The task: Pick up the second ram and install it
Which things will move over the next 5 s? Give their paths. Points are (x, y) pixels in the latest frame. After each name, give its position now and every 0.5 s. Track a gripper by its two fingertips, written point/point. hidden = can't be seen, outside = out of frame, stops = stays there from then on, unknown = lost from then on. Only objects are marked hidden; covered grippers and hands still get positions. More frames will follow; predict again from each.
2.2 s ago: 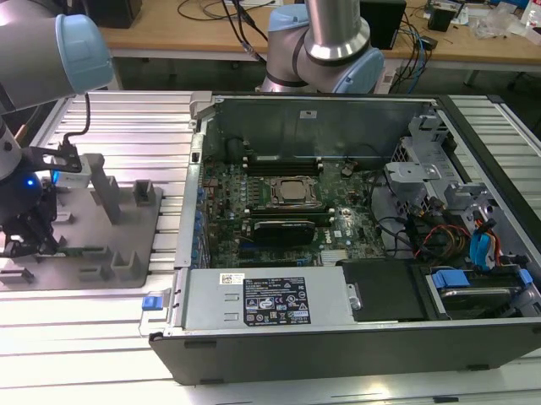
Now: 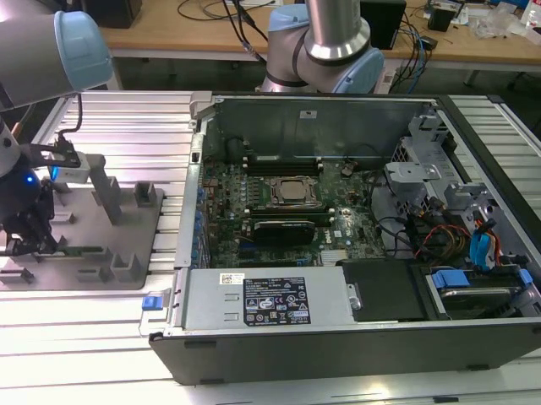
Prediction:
green RAM stick: (57, 251) (56, 250) (54, 248) (51, 245) (49, 241) (47, 237) (44, 234) (43, 230) (40, 227) (38, 223) (35, 219)
gripper: (42, 261)/(42, 261) (42, 261)/(42, 261) (40, 258)/(40, 258) (36, 253)/(36, 253) (35, 251)/(35, 251) (33, 248)/(33, 248) (30, 243)/(30, 243) (28, 240)/(28, 240) (26, 237)/(26, 237) (23, 234)/(23, 234) (20, 230)/(20, 230)

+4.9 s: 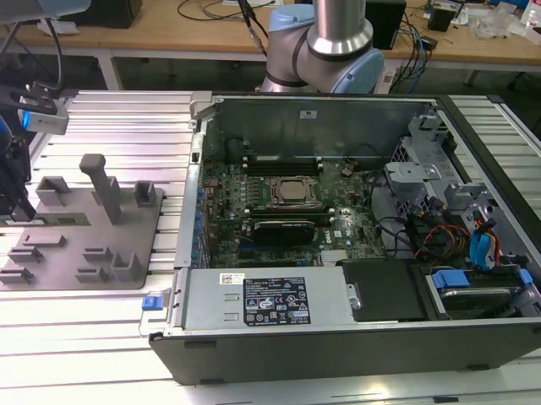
green RAM stick: (35, 220) (30, 211) (23, 199) (15, 185) (10, 175) (6, 159) (1, 140) (0, 125) (0, 112) (0, 102) (1, 103)
gripper: (21, 231)/(21, 231) (17, 224)/(17, 224) (9, 209)/(9, 209) (1, 196)/(1, 196) outside outside outside outside outside outside outside

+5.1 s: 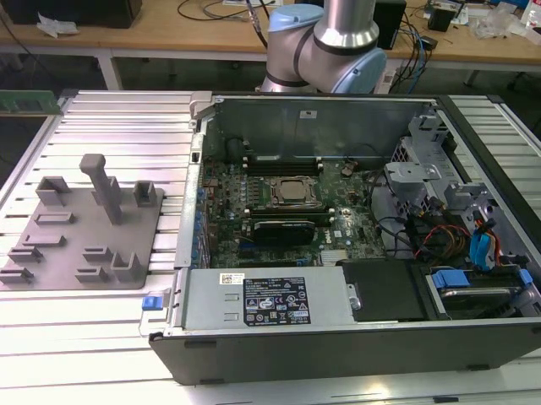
green RAM stick: (1, 103) (10, 104) (21, 105) (35, 105) (54, 106) (74, 107) (94, 109) (108, 111) (120, 112) (133, 113) (151, 114)
gripper: outside outside (8, 117)/(8, 117) (24, 117)/(24, 117) (44, 118)/(44, 118) (65, 120)/(65, 120) (84, 121)/(84, 121) (96, 123)/(96, 123) (110, 125)/(110, 125) (124, 126)/(124, 126) (136, 127)/(136, 127)

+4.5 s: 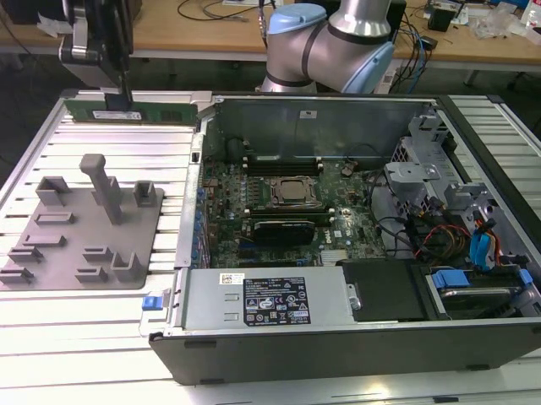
green RAM stick: (133, 113) (151, 114) (171, 116) (192, 117) (216, 119) (239, 121) (261, 122) (274, 126) (287, 130) (299, 134) (298, 139)
gripper: (124, 126)/(124, 126) (136, 127)/(136, 127) (154, 128)/(154, 128) (181, 131)/(181, 131) (208, 132)/(208, 132) (232, 134)/(232, 134) (249, 135)/(249, 135) (271, 137)/(271, 137) (291, 140)/(291, 140) (289, 145)/(289, 145) (287, 148)/(287, 148)

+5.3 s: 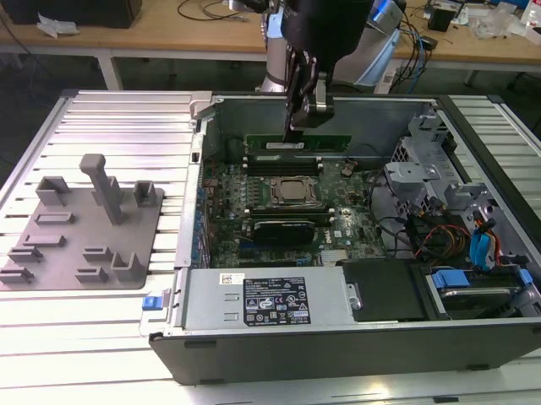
green RAM stick: (298, 143) (297, 150) (297, 155) (297, 159) (297, 163) (297, 167) (296, 171) (295, 175) (294, 179) (294, 184) (293, 186)
gripper: (286, 155)/(286, 155) (285, 162)/(285, 162) (287, 168)/(287, 168) (288, 173)/(288, 173) (287, 174)/(287, 174) (285, 176)/(285, 176) (284, 181)/(284, 181) (283, 184)/(283, 184) (283, 188)/(283, 188) (282, 194)/(282, 194) (282, 196)/(282, 196)

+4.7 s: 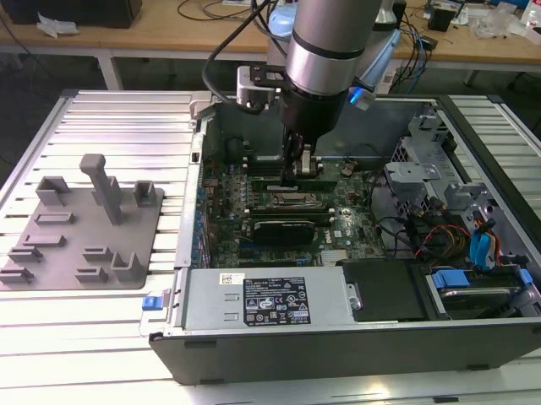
green RAM stick: (293, 186) (293, 186) (293, 188) (292, 191) (291, 194) (291, 197) (290, 200) (290, 202) stops
gripper: (282, 196)/(282, 196) (282, 196)/(282, 196) (282, 196)/(282, 196) (282, 196)/(282, 196) (281, 200)/(281, 200) (279, 204)/(279, 204) (278, 207)/(278, 207) (278, 211)/(278, 211) stops

